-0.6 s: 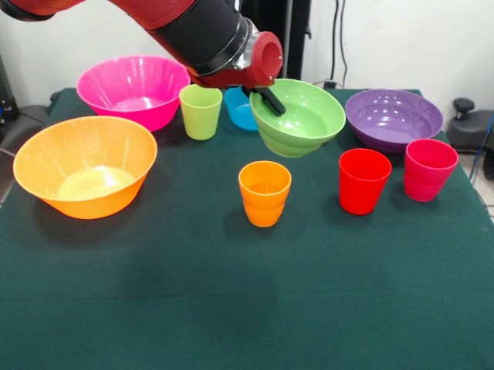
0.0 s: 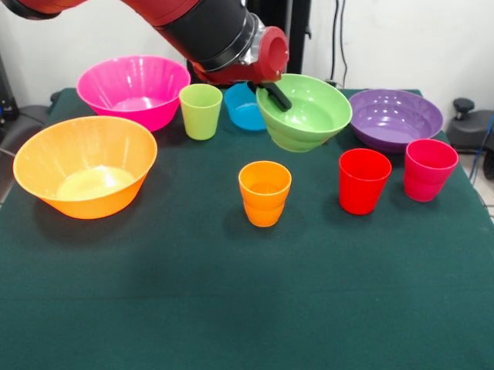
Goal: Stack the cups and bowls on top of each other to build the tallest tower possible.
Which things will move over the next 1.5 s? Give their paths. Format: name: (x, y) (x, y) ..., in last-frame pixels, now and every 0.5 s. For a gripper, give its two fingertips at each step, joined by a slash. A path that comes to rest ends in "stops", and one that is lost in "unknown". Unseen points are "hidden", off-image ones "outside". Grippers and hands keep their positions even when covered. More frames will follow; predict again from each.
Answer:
green bowl: (303, 112) (305, 87) (307, 53) (322, 7)
gripper: (281, 110)/(281, 110) (282, 86)/(282, 86) (283, 57)/(283, 57) (294, 14)/(294, 14)

